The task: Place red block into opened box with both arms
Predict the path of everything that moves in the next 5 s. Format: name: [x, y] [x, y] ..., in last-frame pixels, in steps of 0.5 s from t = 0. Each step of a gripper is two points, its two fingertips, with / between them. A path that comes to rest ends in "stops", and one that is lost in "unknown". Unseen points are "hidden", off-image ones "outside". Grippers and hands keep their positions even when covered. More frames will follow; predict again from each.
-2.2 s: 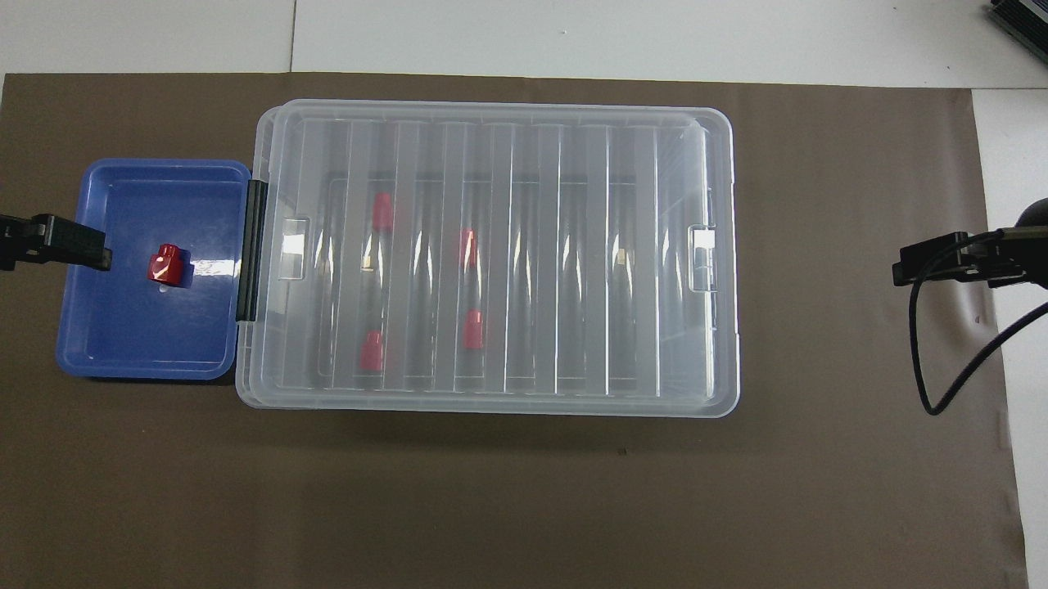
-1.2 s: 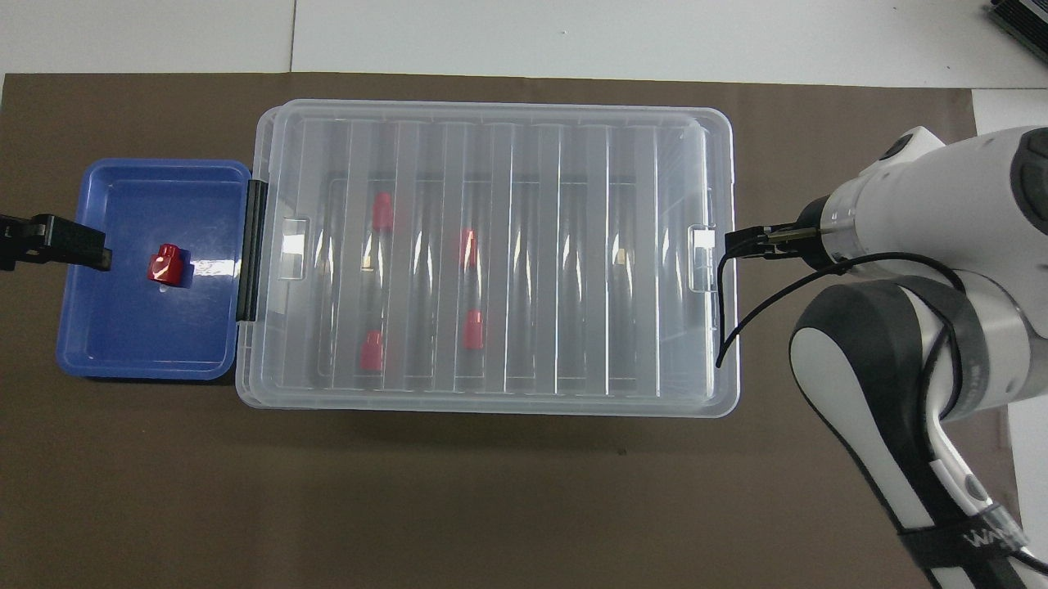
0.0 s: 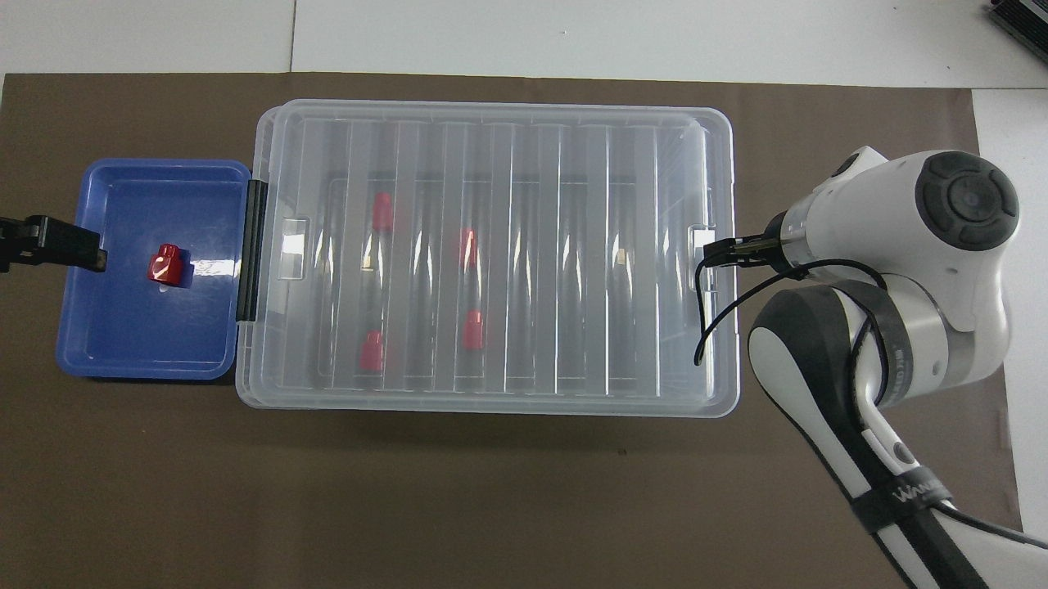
clear plastic lid: [495, 255] [527, 255] [556, 255] [581, 256] [604, 258] [620, 259] [631, 259] [640, 259] [648, 259] stops
red block: [165, 265] [165, 265] [165, 265] [165, 265] [165, 265] [165, 265] [165, 265] [165, 265] [159, 262] [130, 240] [167, 209]
robot's left gripper: [94, 259]/[2, 260] [86, 260]/outside [85, 266]/outside [58, 227]/outside [129, 244]/[55, 250] [153, 262]/[87, 261] [181, 267]/[121, 266] [185, 269]/[128, 268] [173, 269]/[151, 269] [126, 241]/[102, 245] [186, 199]/[160, 211]
robot's right gripper: [784, 252]/[718, 257] [814, 246]/[746, 252] [841, 245]/[772, 249] [867, 249]/[797, 250] [893, 255]/[822, 256] [910, 259]/[839, 260] [919, 262]/[847, 262] [933, 264]/[860, 264] [942, 265]/[868, 266] [953, 263]/[877, 264] [995, 261]/[910, 258]

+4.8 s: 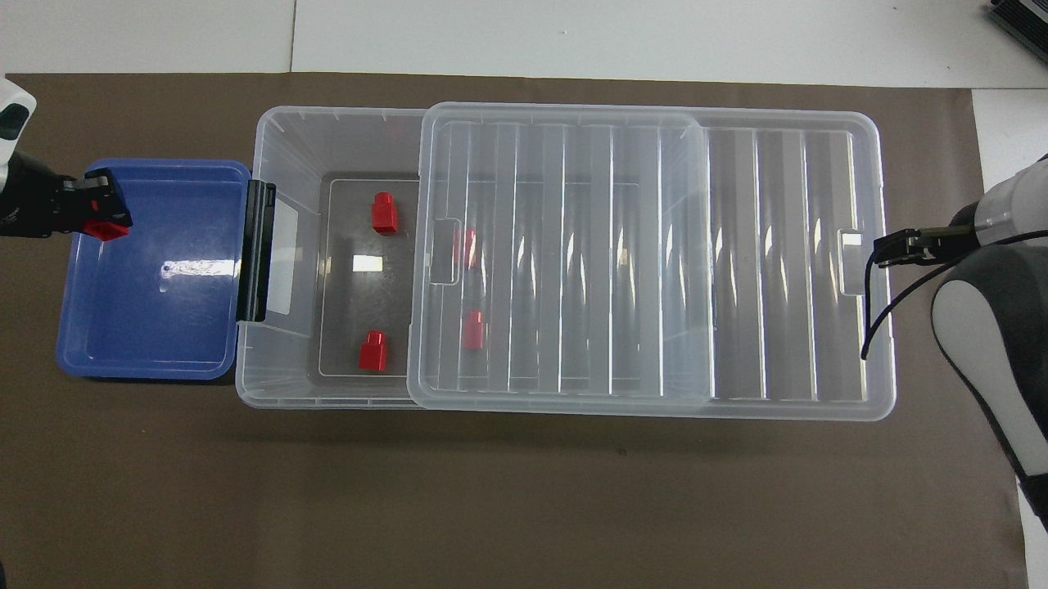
red block: [105, 218] [241, 201] [314, 243] [345, 268] [353, 276] [362, 281] hidden [378, 283] stops
robot's left gripper: [120, 216]/[93, 225] [262, 193]/[238, 206] [329, 237]/[307, 247] [358, 263]/[339, 275] [355, 266]/[335, 276] [384, 283]/[364, 290] [389, 284]/[369, 291] [398, 279]/[348, 296] [377, 256]/[321, 278] [359, 253]/[302, 284] [266, 225]/[198, 265]
robot's right gripper: [963, 259]/[885, 259] outside/[966, 272] outside/[971, 284] outside/[960, 284] outside/[956, 284] [1040, 289]/[946, 284] [1040, 291]/[946, 286] [1040, 291]/[946, 287] [1040, 291]/[946, 287] [1039, 293]/[946, 288] [1042, 288]/[955, 286]

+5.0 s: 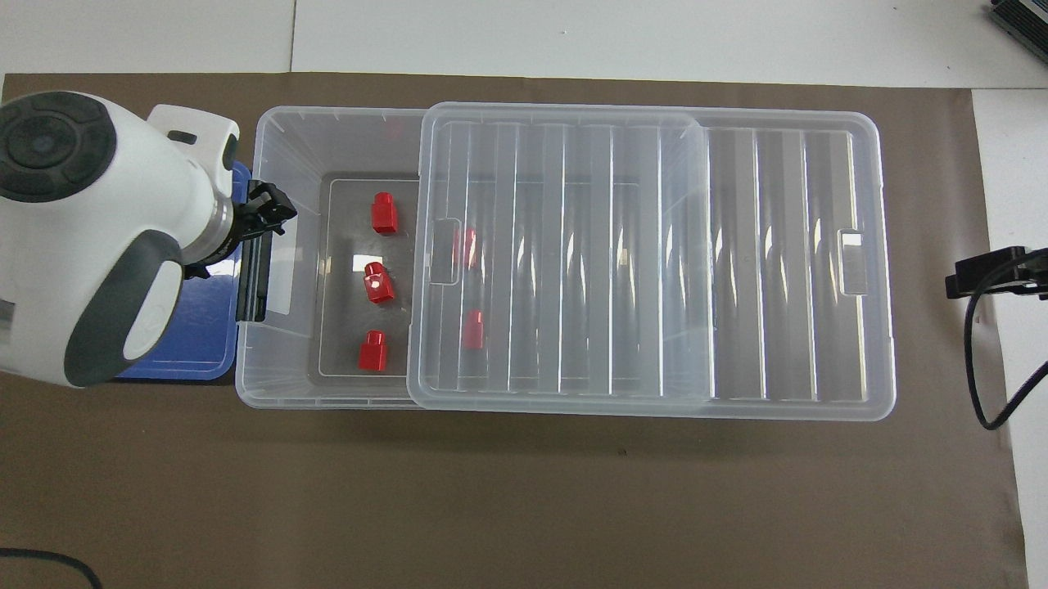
clear plastic lid: [650, 259] [650, 259] [650, 259] [650, 259] [640, 258] [603, 257] [564, 257] [537, 257] [519, 257] [504, 257] [493, 257]
robot's left gripper: [273, 225]/[205, 266] [78, 259]/outside [85, 271]/outside [97, 276]/[3, 282] [113, 276]/[20, 280] [113, 274]/[21, 278] [117, 267]/[24, 269] [114, 264]/[20, 267] stops
robot's right gripper: [1041, 289]/[953, 287] [1011, 268]/[993, 269] [927, 248]/[927, 248] [906, 243]/[905, 243] [881, 234]/[880, 234] [837, 231]/[837, 231] [797, 227]/[796, 227] [769, 230]/[768, 230] [752, 231]/[752, 231] [741, 232]/[740, 232] [732, 234]/[732, 234]

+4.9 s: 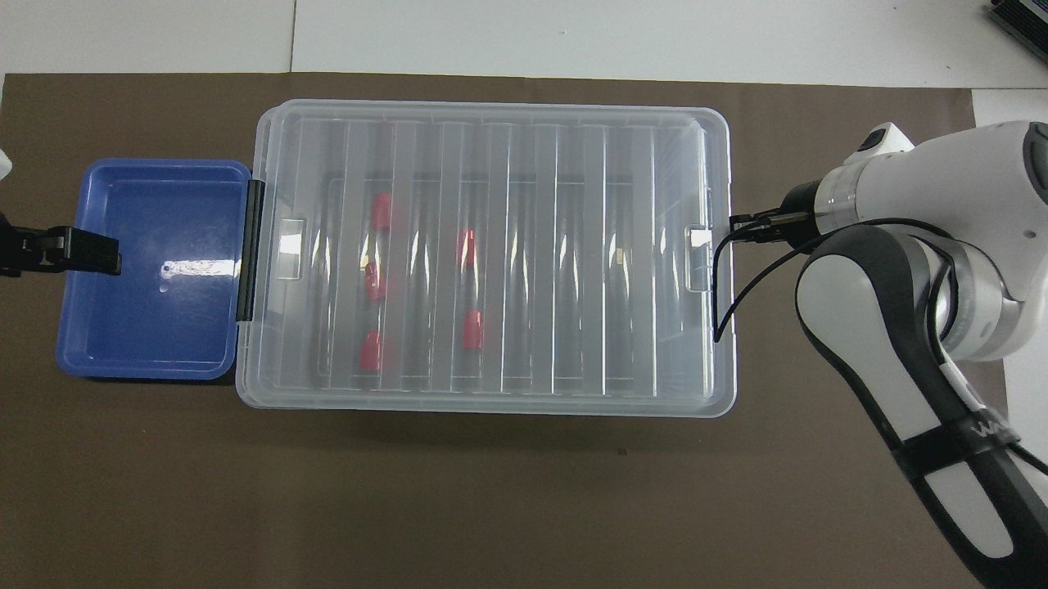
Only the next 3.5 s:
robot's right gripper: [732, 234]/[732, 234] [738, 233]/[738, 234] [848, 235]/[835, 236] [996, 283]/[918, 276] [1038, 288]/[948, 285] stops

